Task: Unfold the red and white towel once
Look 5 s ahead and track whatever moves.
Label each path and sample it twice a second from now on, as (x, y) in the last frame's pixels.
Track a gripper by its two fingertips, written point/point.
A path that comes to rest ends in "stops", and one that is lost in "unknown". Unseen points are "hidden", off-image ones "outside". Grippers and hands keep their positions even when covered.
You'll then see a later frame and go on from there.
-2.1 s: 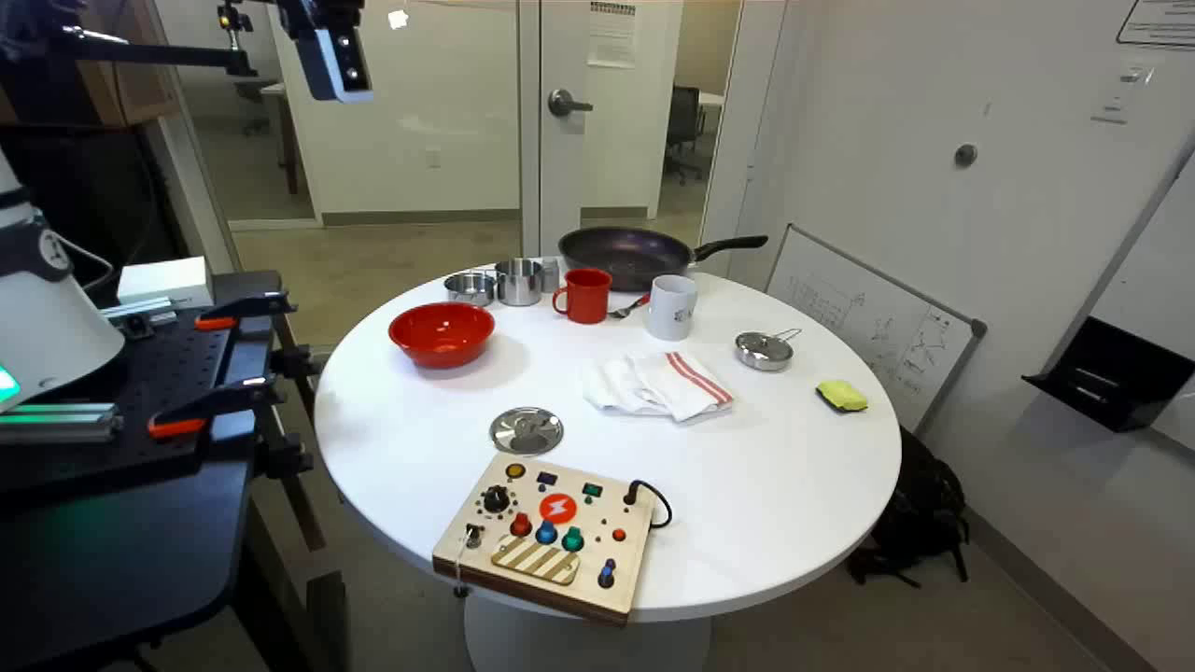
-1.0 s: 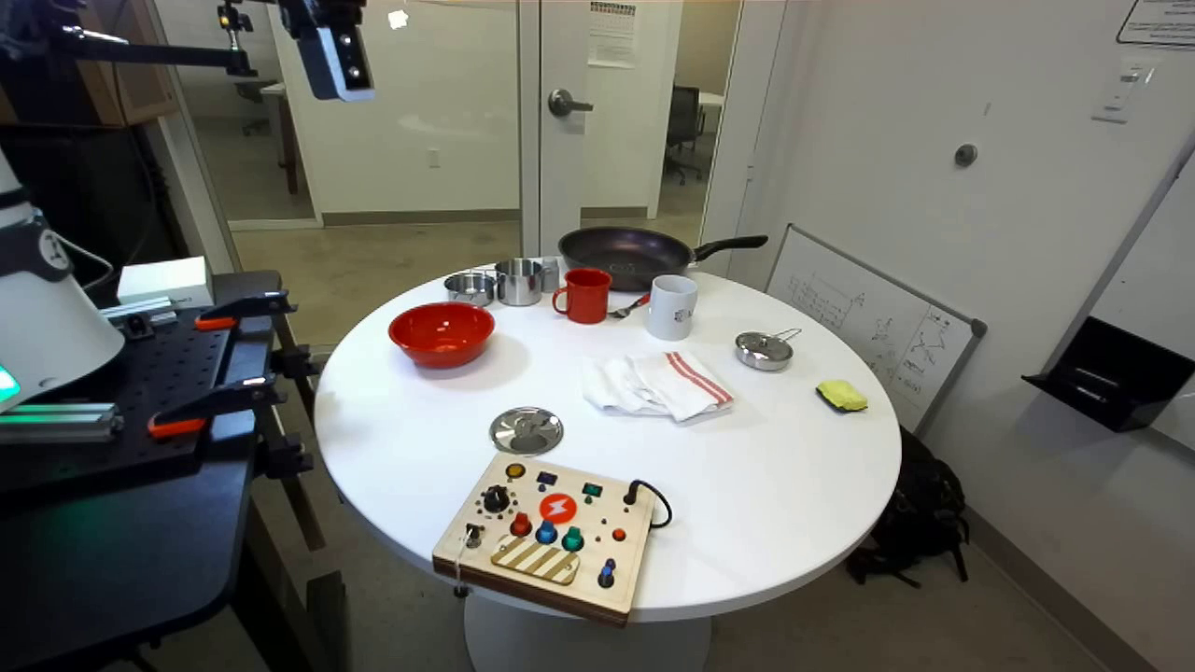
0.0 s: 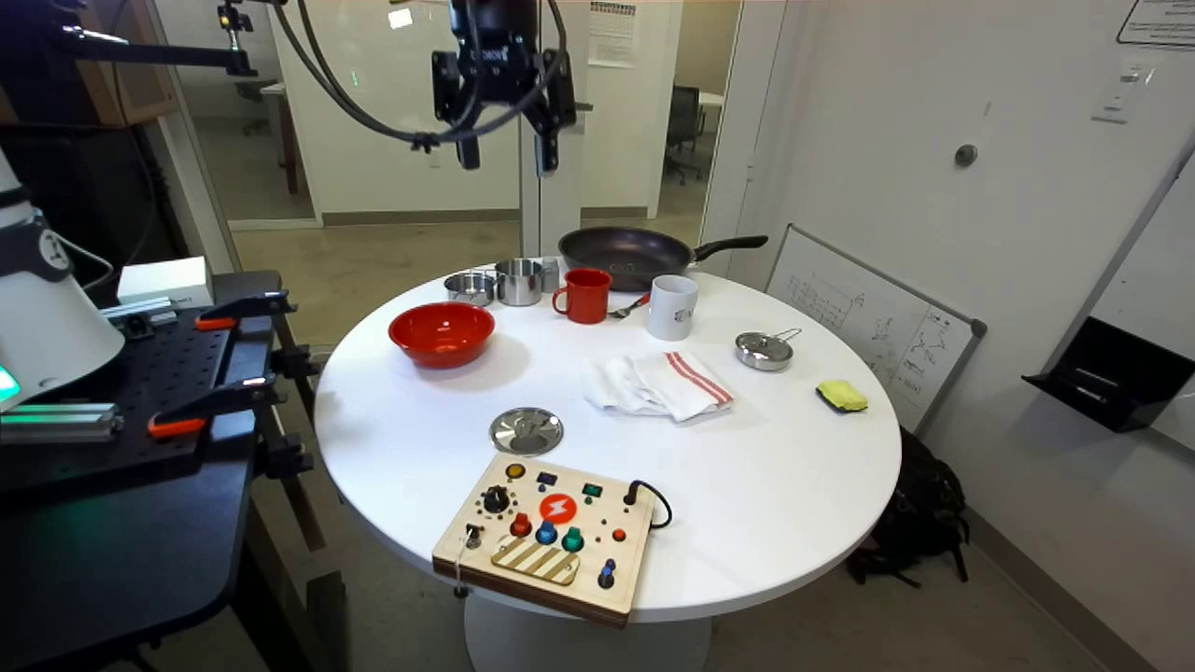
gripper: (547, 177)/(478, 172) (568, 218)/(497, 210) (611, 235)/(537, 244) (660, 297)/(596, 320) (630, 267)/(578, 287) (692, 268)/(637, 293) (662, 300)/(606, 315) (664, 334)/(608, 344) (661, 345)/(606, 352) (653, 349)/(600, 356) (655, 360)/(602, 366)

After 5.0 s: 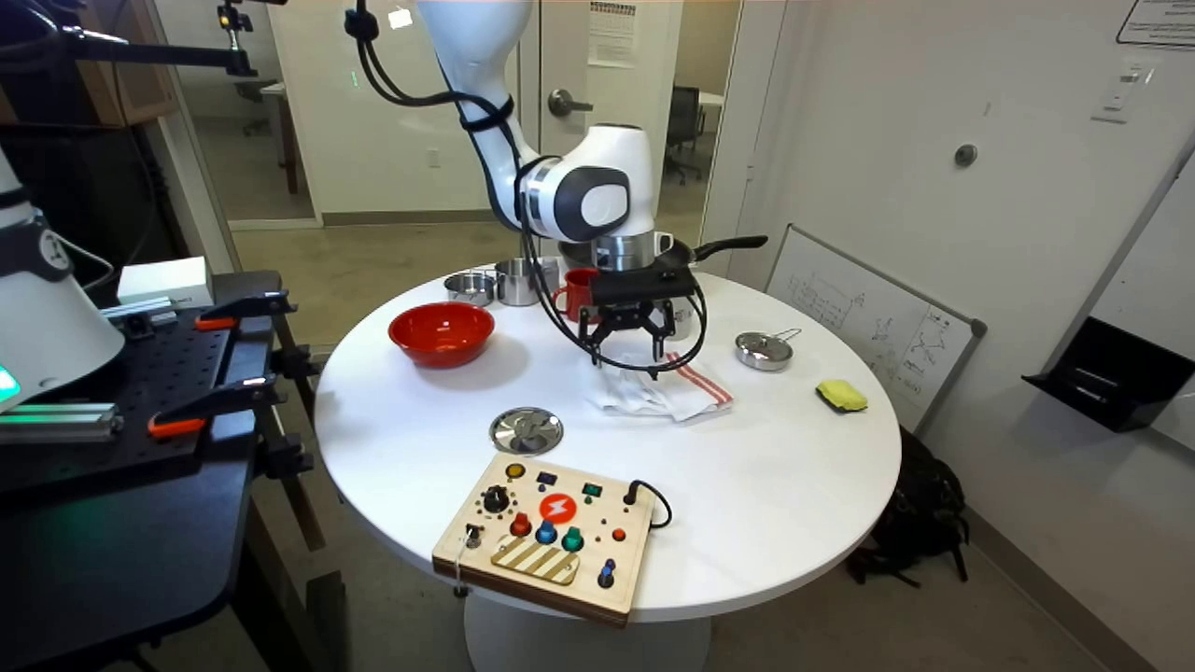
white towel with red stripes: (657, 385) (657, 385) (657, 385) (657, 385) (657, 386) (652, 386) (645, 387) (636, 388) (631, 388) (634, 386) (641, 383)
gripper: (655, 360)/(602, 366) (662, 370)/(609, 377) (669, 375)/(617, 382) (667, 380)/(616, 386) (661, 382)/(637, 385) (653, 382)/(647, 383) (636, 379)/(629, 379) (634, 376)/(618, 376) (628, 377)/(622, 377) (644, 367)/(639, 367) (679, 341)/(674, 342)

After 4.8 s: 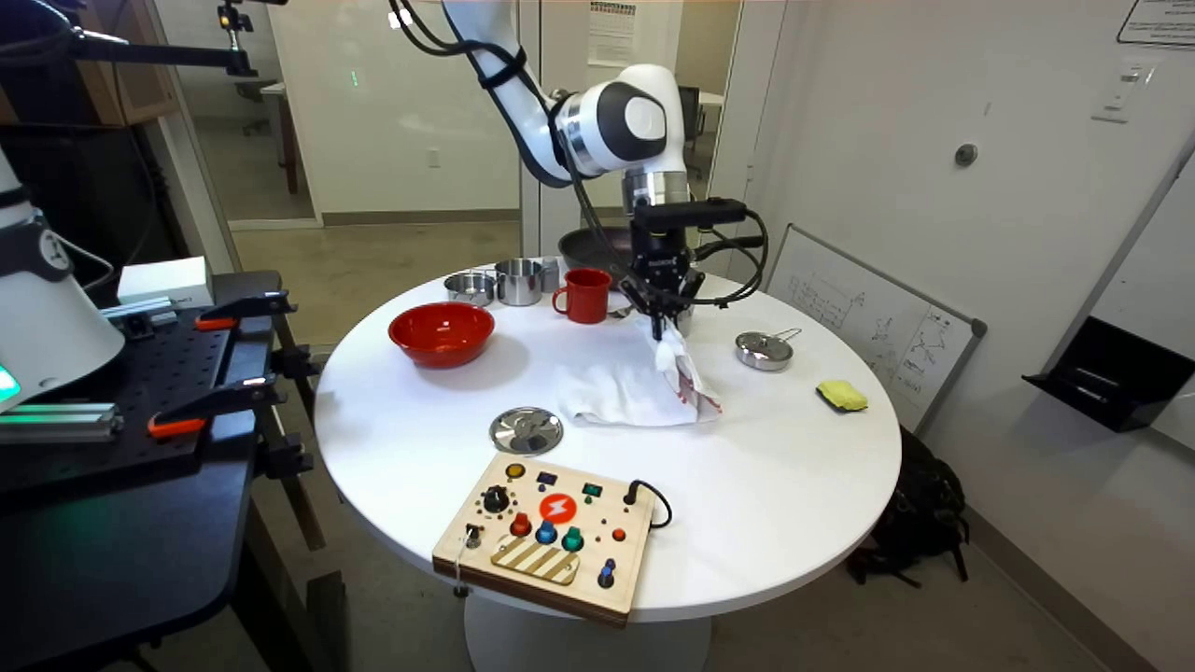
white towel with red stripes: (639, 383) (646, 383) (654, 383) (660, 385) (667, 386) (673, 388) (679, 390) (685, 392) stops
gripper: (670, 343)/(665, 344) (681, 345)/(675, 347) (706, 341)/(701, 343) (711, 348)/(706, 350) (733, 349)/(728, 351) (744, 351)/(737, 354) (753, 359)/(717, 376) (773, 350)/(722, 375) (806, 316)/(756, 349) (796, 276)/(742, 308) (743, 252)/(680, 272)

